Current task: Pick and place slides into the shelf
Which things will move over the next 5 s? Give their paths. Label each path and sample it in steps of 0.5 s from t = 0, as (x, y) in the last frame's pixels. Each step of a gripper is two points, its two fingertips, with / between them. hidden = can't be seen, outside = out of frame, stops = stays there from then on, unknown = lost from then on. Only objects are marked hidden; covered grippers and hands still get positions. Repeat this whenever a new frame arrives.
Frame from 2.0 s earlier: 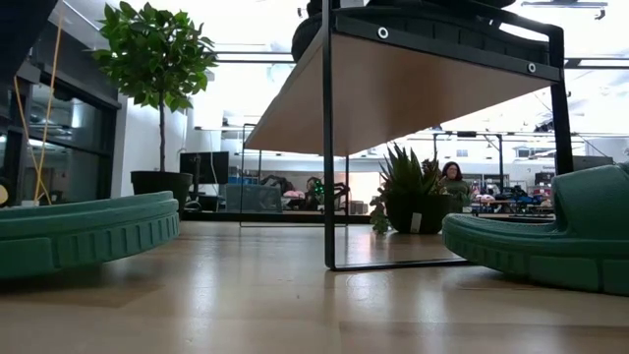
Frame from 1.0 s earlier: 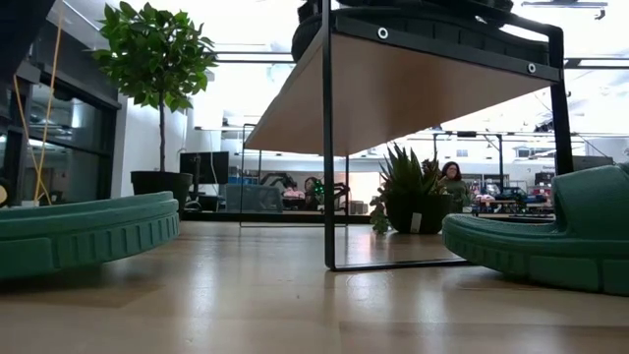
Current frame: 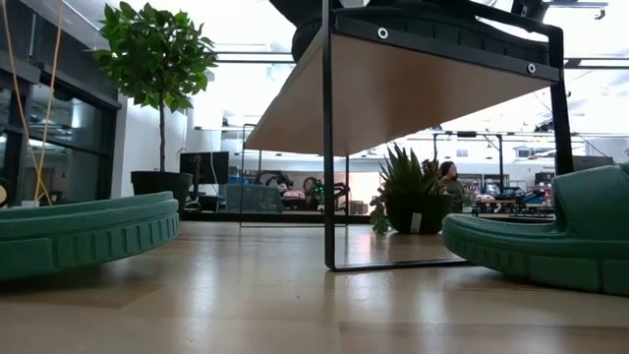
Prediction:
wooden shelf with black metal frame: (395, 102) (395, 102) (395, 102) (395, 102) (395, 102) (395, 102) (395, 102) (398, 99) (408, 85) stops
left gripper: outside outside outside outside (329, 33)/(335, 18) (312, 60)/(314, 45) (307, 69)/(307, 55) (305, 73)/(303, 59) (293, 73)/(291, 57) (293, 73)/(291, 57) (281, 80)/(297, 45)

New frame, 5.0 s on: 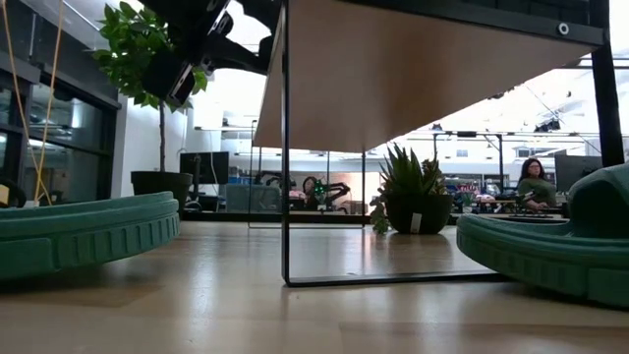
left gripper: (281, 80)/(297, 45) (265, 87)/(283, 43) outside outside outside outside outside outside outside outside outside

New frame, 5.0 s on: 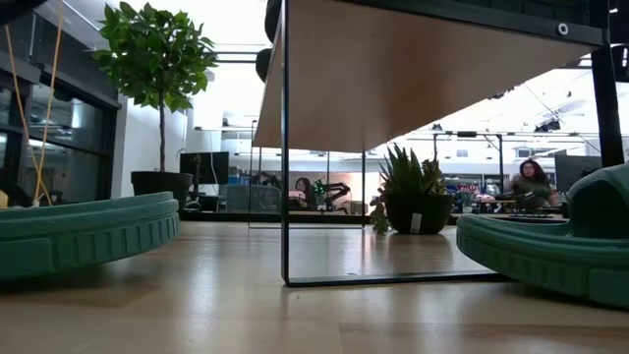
green slide sandal: (79, 234) (79, 234) (79, 234) (79, 234) (79, 234) (79, 234) (79, 200) (80, 143) (81, 87) hidden hidden

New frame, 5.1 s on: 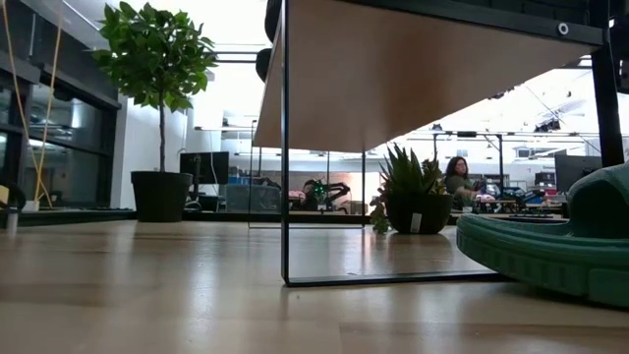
green slide sandal: hidden hidden hidden (300, 44) (297, 54) (296, 66) (296, 92) (287, 101) (287, 106) (287, 113) (287, 116)
left gripper: outside outside outside (316, 28)/(332, 24) (314, 37)/(330, 33) (313, 50)/(329, 46) (313, 76)/(328, 72) (304, 86)/(320, 82) (303, 91)/(319, 87) (302, 98)/(317, 94) (300, 102)/(318, 96)

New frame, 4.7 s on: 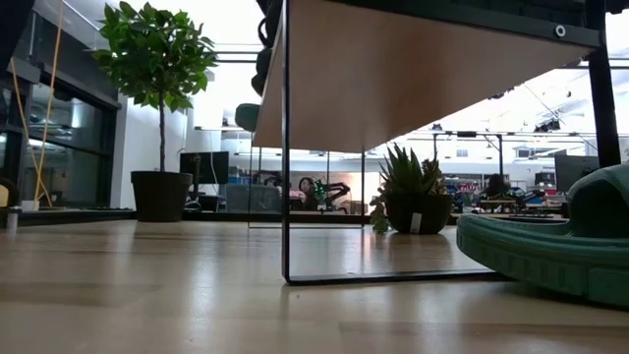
left gripper: (301, 101)/(316, 97) (299, 102)/(318, 94) (297, 102)/(320, 90) (292, 89)/(315, 74) (302, 55)/(322, 36) (313, 30)/(331, 12) (307, 29)/(324, 9) (300, 33)/(318, 12) stops

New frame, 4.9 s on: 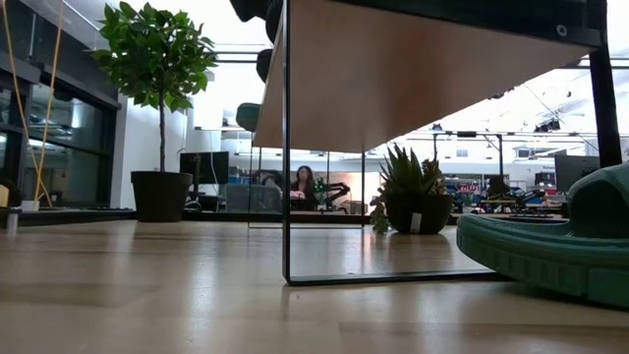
green slide sandal: (568, 244) (568, 244) (568, 244) (566, 244) (563, 244) (560, 244) (550, 241) (550, 237) (559, 193) (564, 146) hidden

